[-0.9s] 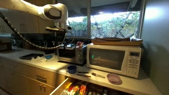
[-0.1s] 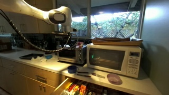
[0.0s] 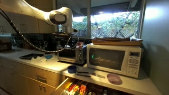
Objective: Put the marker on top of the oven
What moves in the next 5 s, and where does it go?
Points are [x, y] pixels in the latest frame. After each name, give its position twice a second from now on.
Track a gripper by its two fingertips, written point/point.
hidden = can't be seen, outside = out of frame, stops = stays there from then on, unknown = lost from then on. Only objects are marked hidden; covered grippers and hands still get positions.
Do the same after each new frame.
gray marker with black cap: [98, 75] [98, 75] [98, 75] [98, 75] [98, 75] [98, 75] [98, 75] [98, 75] [98, 76] [98, 76] [94, 75]
gripper: [72, 53]/[65, 51] [74, 54]/[67, 52] [89, 64]/[83, 60] [92, 66]/[86, 61] [95, 72]/[92, 65] [99, 78]/[98, 70] [96, 78]/[96, 70] [97, 76]/[96, 71] [97, 78]/[98, 73] [98, 78]/[98, 76] [96, 77]/[96, 76]

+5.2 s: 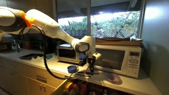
gray marker with black cap: [92, 74] [81, 60] [74, 53] [66, 45] [64, 36] [63, 37] [64, 40] [65, 43] [65, 44] [65, 45] [65, 45]
gripper: [92, 75]/[92, 74] [80, 63]/[79, 62] [72, 54]/[71, 53] [66, 46]/[65, 45] [66, 39]/[64, 38] [65, 39]/[63, 39] [65, 43]/[63, 43] [66, 43]/[65, 43] [66, 45]/[65, 45] stops

